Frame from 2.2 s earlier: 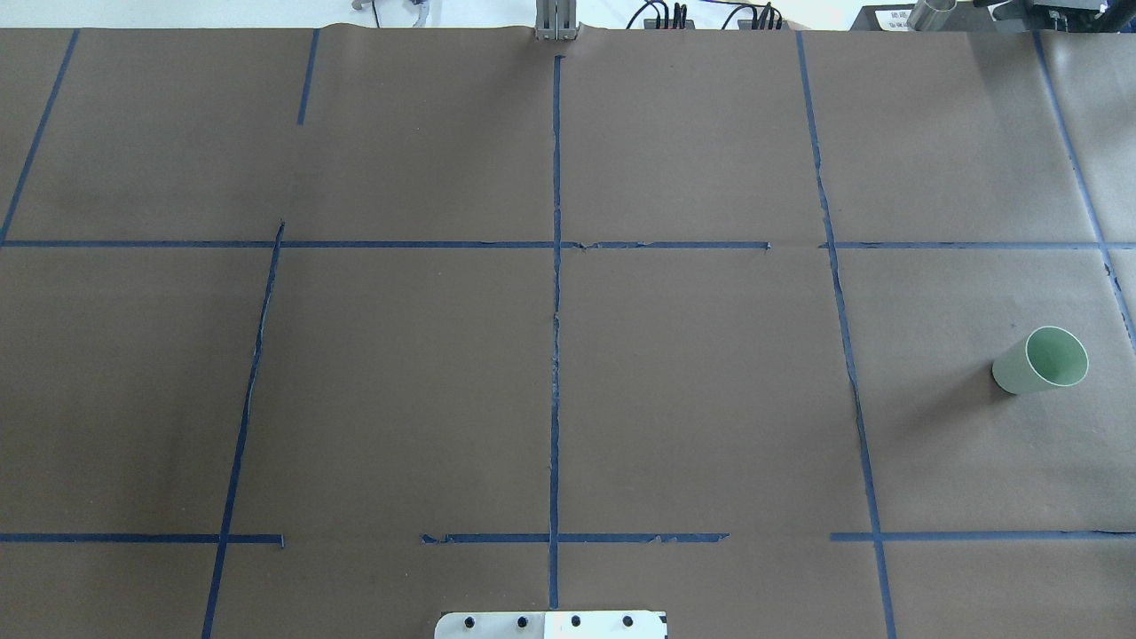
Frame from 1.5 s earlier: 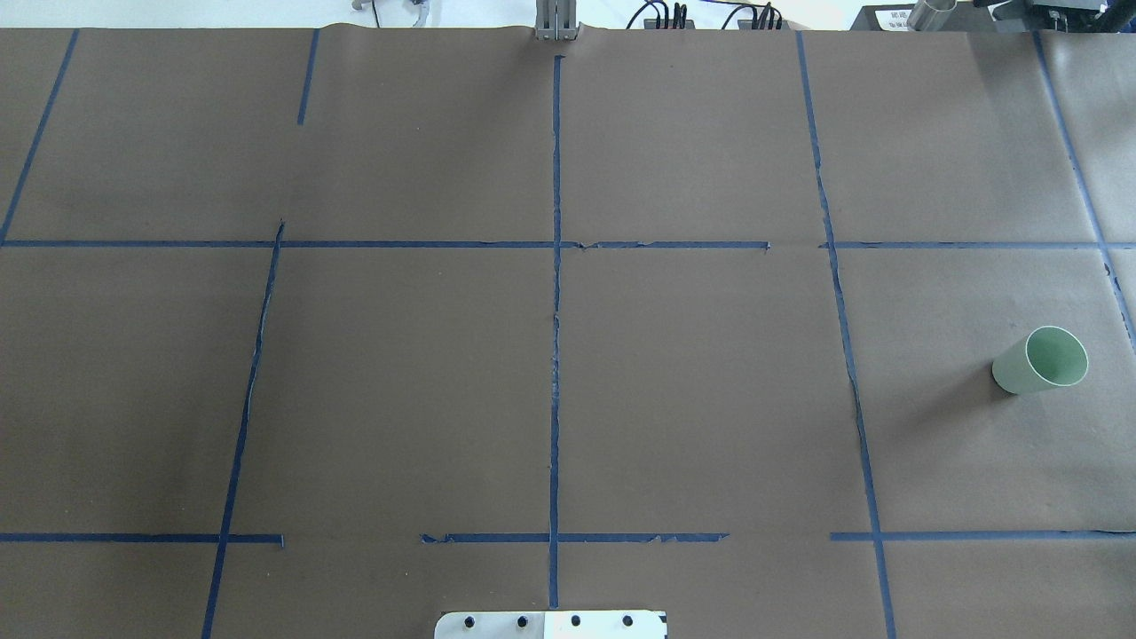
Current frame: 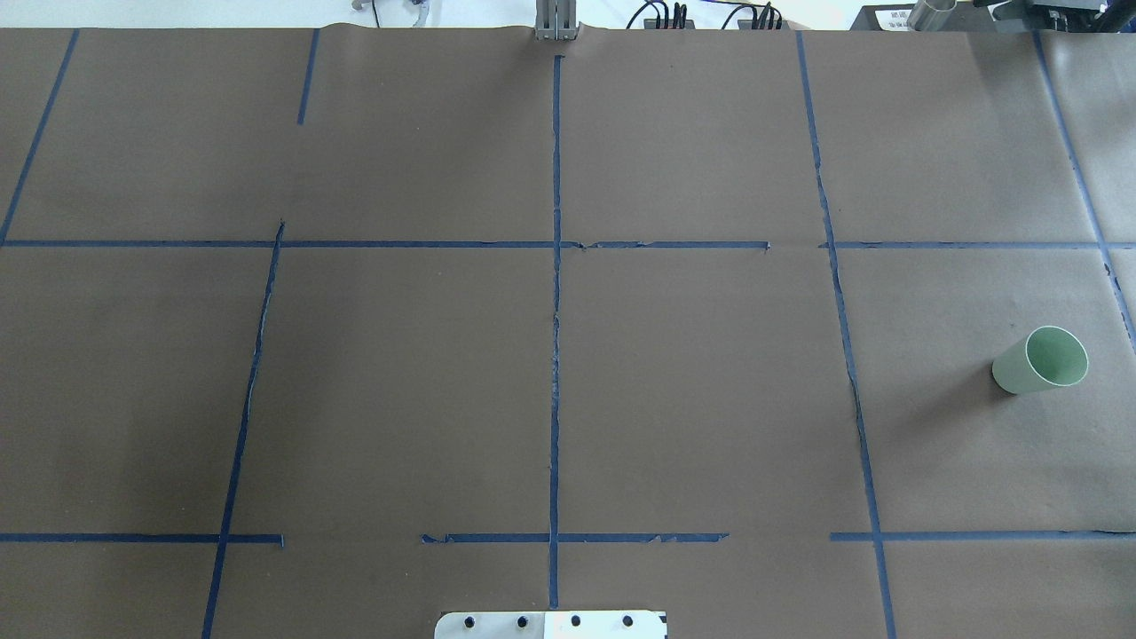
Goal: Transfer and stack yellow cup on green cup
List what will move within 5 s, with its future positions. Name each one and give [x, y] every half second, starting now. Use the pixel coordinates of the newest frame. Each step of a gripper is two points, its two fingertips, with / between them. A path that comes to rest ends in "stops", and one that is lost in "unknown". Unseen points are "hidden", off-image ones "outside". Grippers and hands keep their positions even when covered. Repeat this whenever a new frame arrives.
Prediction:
robot's left gripper: outside outside/[1, 363] outside/[2, 390] outside outside outside outside outside outside outside outside

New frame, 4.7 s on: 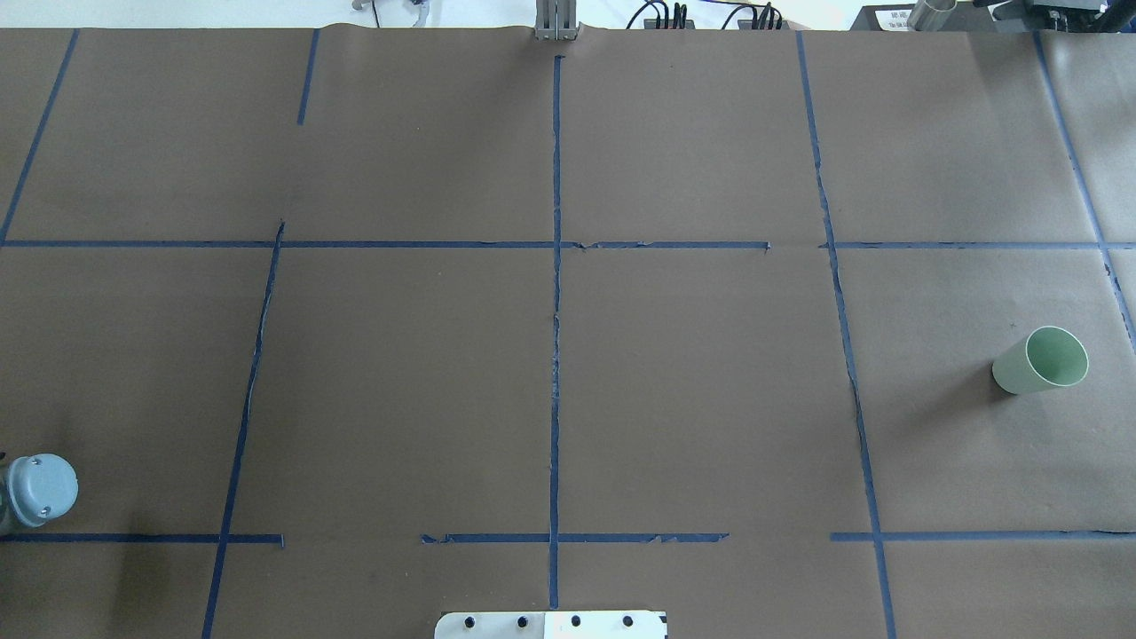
yellow cup: hidden hidden hidden hidden hidden [321, 166] [426, 229] [511, 282] [537, 308] [550, 329] [559, 342]
robot's left gripper: outside outside outside [27, 222]/[77, 196] [197, 150]/[247, 134] [306, 167]/[357, 168] [425, 230]/[472, 247] [500, 283]/[544, 310] [524, 294]/[566, 327] [538, 318]/[580, 351] [547, 330]/[590, 364]
robot's right gripper: outside outside outside [1134, 304]/outside [1127, 298]/outside [1099, 292]/outside [1024, 261]/[1081, 243] [884, 244]/[947, 234] [723, 263]/[794, 262] [626, 275]/[701, 280] [582, 306]/[657, 309]

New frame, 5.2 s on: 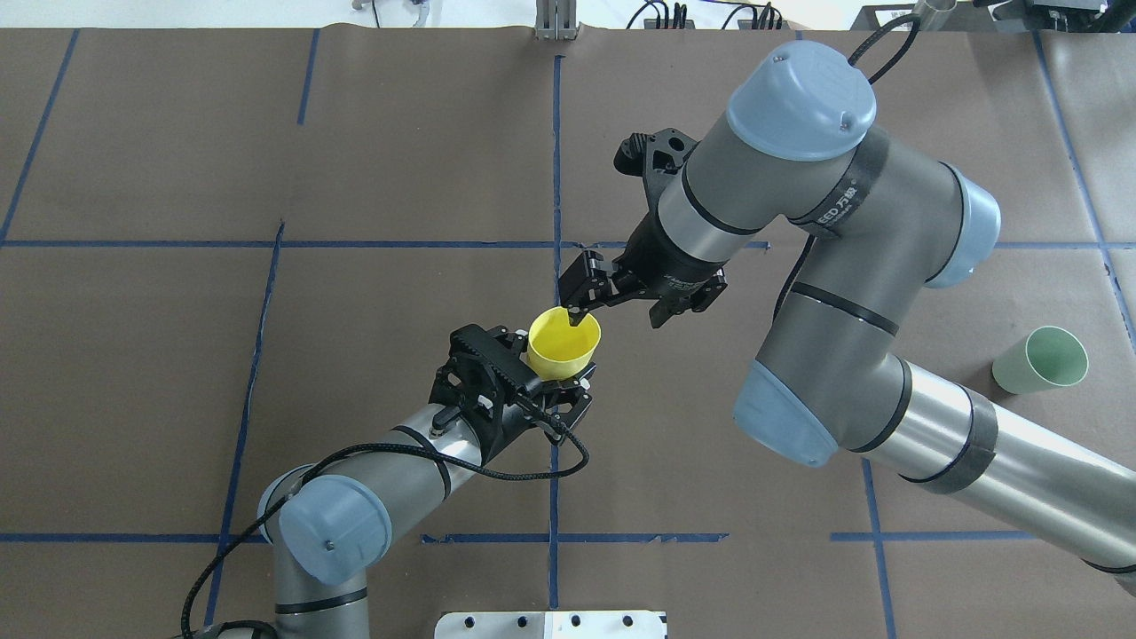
yellow cup: [563, 346] [564, 348] [570, 351] [572, 354] [572, 355] [568, 354] [582, 351] [642, 331] [774, 277] [989, 258] [1090, 309]
robot's left gripper: [550, 332]/[592, 366] [552, 332]/[595, 366] [558, 332]/[601, 366] [560, 333]/[603, 367] [553, 333]/[607, 377] [552, 331]/[611, 379] [553, 330]/[612, 378] [554, 329]/[614, 377] [560, 328]/[620, 376] stops
robot's right gripper: [576, 318]/[650, 320] [568, 327]/[640, 328] [566, 340]/[637, 340] [566, 351]/[631, 350] [588, 353]/[602, 353] [594, 351]/[597, 351] [611, 347]/[614, 347] [673, 327]/[675, 327] [824, 264]/[826, 264] [1041, 248]/[1044, 248] outside

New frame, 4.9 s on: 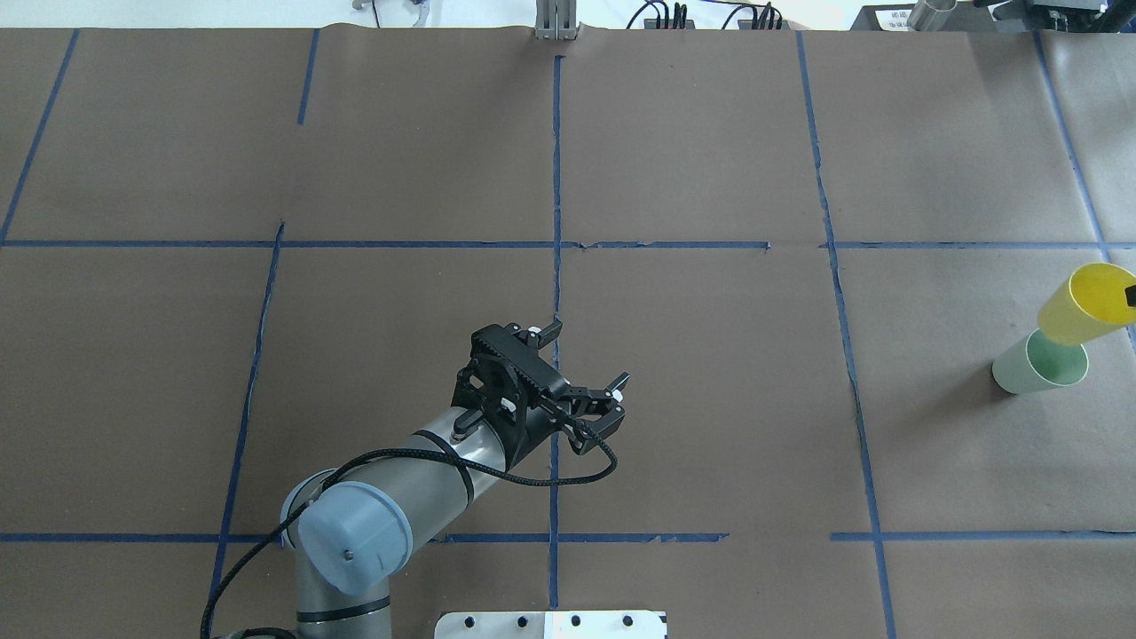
yellow cup: [1090, 304] [1092, 325] [1057, 351] stops
robot's left gripper: [564, 329]/[625, 376] [565, 330]/[626, 378] [565, 330]/[625, 378] [576, 326]/[638, 374] [547, 293]/[611, 328] [422, 271]/[479, 288] [219, 236]/[272, 251] outside/[53, 210] outside outside outside
robot's right gripper: [1132, 296]/[1134, 297] outside [1133, 323]/outside [1113, 321]/outside [1088, 286]/outside [1100, 237]/outside outside outside outside outside outside

